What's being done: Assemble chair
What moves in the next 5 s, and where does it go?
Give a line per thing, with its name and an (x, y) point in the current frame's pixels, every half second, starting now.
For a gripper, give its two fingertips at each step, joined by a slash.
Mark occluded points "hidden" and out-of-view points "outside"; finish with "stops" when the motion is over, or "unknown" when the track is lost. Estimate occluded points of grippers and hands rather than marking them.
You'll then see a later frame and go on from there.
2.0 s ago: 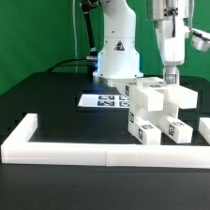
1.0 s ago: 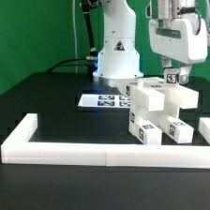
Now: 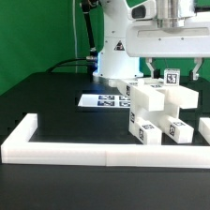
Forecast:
gripper: (159, 78)/(190, 79) (161, 79)/(187, 78) (167, 79)/(181, 79) (168, 79)/(180, 79) (170, 78)/(179, 80) (171, 78)/(178, 80) (175, 78)/(177, 81) (174, 76)/(181, 82) (170, 76)/(188, 81) (164, 76)/(193, 79) (160, 77)/(193, 78)

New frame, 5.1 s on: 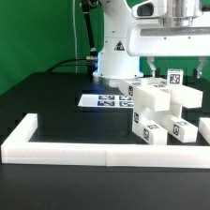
white chair assembly: (158, 107) (158, 107) (159, 107) (160, 107) (161, 107) (163, 107) stops
white tagged cube nut: (175, 77) (175, 77) (175, 77) (176, 77) (178, 77) (180, 77) stops
gripper: (160, 77)/(192, 77) (169, 77)/(183, 77) (170, 77)/(183, 78) (172, 76)/(182, 78) (175, 76)/(183, 78) (177, 75)/(184, 79) (172, 75)/(191, 81) (167, 76)/(195, 79) (165, 77)/(197, 78) (171, 77)/(191, 78) (174, 77)/(188, 78)

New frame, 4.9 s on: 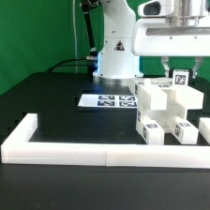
white chair assembly: (164, 107) (164, 107) (165, 107) (167, 107) (167, 107) (167, 107) (168, 107) (169, 107) (170, 107) (169, 106) (168, 106)
white tagged cube nut: (181, 78) (180, 78) (182, 78) (184, 78) (186, 78) (186, 78) (186, 78) (188, 78) stops
gripper: (174, 77)/(188, 78) (175, 77)/(188, 78) (176, 76)/(188, 79) (180, 76)/(189, 79) (179, 75)/(195, 80) (174, 75)/(204, 78) (174, 76)/(206, 76) (181, 77)/(197, 76) (182, 76)/(196, 76) (182, 76)/(196, 77) (181, 76)/(198, 77)

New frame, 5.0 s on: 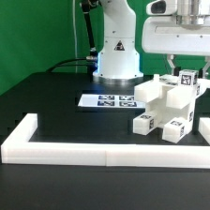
white chair assembly: (168, 106) (168, 106) (168, 106) (168, 106) (168, 106) (168, 106) (168, 106) (168, 106) (166, 107) (165, 109) (164, 111)
white tagged cube nut: (188, 78) (188, 78) (188, 78) (188, 78) (188, 78) (188, 78) (188, 78) (188, 78) (187, 79) (185, 80) (184, 81)
gripper: (181, 76)/(198, 77) (178, 69)/(208, 71) (180, 65)/(208, 67) (184, 60)/outside (186, 56)/outside (192, 68)/outside (198, 77)/outside (192, 80)/outside (188, 81)/outside (182, 81)/(207, 85) (174, 81)/(200, 85)

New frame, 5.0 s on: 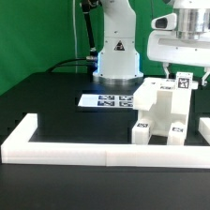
white chair assembly: (164, 111) (166, 112) (166, 113) (166, 113) (166, 113) (166, 113) (166, 113) (166, 113) (166, 112) (166, 112) (167, 114)
gripper: (174, 81)/(200, 85) (167, 84)/(193, 88) (168, 83)/(194, 87) (175, 79)/(201, 83) (174, 87)/(200, 91) (169, 90)/(196, 92) (171, 92)/(199, 93) (168, 96)/(195, 99) (164, 99)/(191, 103) (162, 101)/(189, 105) (159, 103)/(186, 107)

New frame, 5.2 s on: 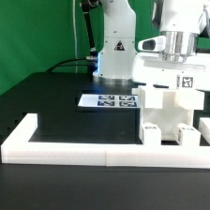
gripper: (157, 103)/(184, 107) (155, 103)/(183, 107) (158, 99)/(186, 103) (166, 96)/(193, 98) (167, 96)/(194, 98) (170, 92)/(197, 94) (171, 75)/(200, 74) (169, 69)/(201, 68) (161, 69)/(194, 67) (142, 80)/(176, 81) (143, 82)/(177, 83)

